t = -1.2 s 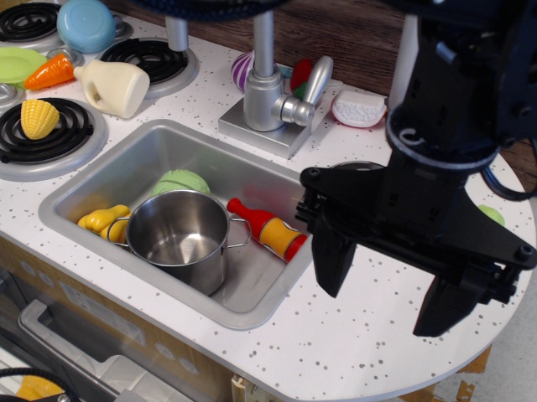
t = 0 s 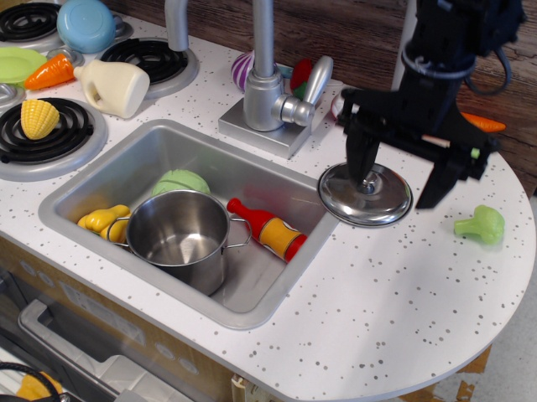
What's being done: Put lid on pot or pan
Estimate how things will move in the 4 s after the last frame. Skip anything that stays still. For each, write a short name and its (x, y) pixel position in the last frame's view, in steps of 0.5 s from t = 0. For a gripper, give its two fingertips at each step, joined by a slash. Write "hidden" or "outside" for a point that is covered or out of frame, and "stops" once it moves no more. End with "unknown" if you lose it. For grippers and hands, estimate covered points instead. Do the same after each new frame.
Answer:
round steel lid: (365, 193) (365, 193) (365, 193) (365, 193) (364, 193) (353, 189) (296, 193) (229, 200) (189, 204)
black robot gripper: (357, 182)/(422, 208) (356, 171)/(407, 196) (350, 172)/(395, 195) (344, 177)/(384, 197) (352, 182)/(376, 193) (347, 178)/(365, 186) (291, 181)/(308, 189) (224, 187)/(240, 195) (184, 191)/(200, 199)

